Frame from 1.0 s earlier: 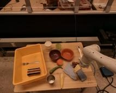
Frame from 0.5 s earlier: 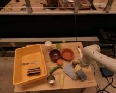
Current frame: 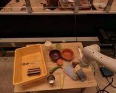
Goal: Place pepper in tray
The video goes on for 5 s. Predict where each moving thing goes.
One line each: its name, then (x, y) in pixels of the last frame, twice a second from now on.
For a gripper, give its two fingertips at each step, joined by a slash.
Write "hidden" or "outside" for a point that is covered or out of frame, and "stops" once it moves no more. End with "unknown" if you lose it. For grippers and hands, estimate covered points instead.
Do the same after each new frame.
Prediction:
robot's right gripper: (85, 68)/(74, 73) (85, 68)/(74, 73) (85, 68)/(74, 73) (85, 68)/(74, 73) (76, 60)/(68, 69) (72, 58)/(65, 68) (68, 60)/(62, 71) (59, 62)/(57, 73) (56, 61)/(56, 74) (51, 63)/(55, 75) (51, 65)/(56, 76)

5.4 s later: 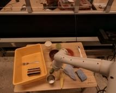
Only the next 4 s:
green chili pepper: (55, 69) (56, 71) (59, 70) (53, 64) (44, 58) (36, 52) (30, 57) (24, 61) (31, 60)
robot's right gripper: (51, 67)/(55, 76) (53, 70)/(55, 75) (55, 70)/(55, 71) (56, 63)/(56, 63) (48, 54)/(48, 55) (32, 54)/(33, 54) (20, 57)/(20, 58) (17, 59)/(19, 65) (26, 55)/(27, 65)

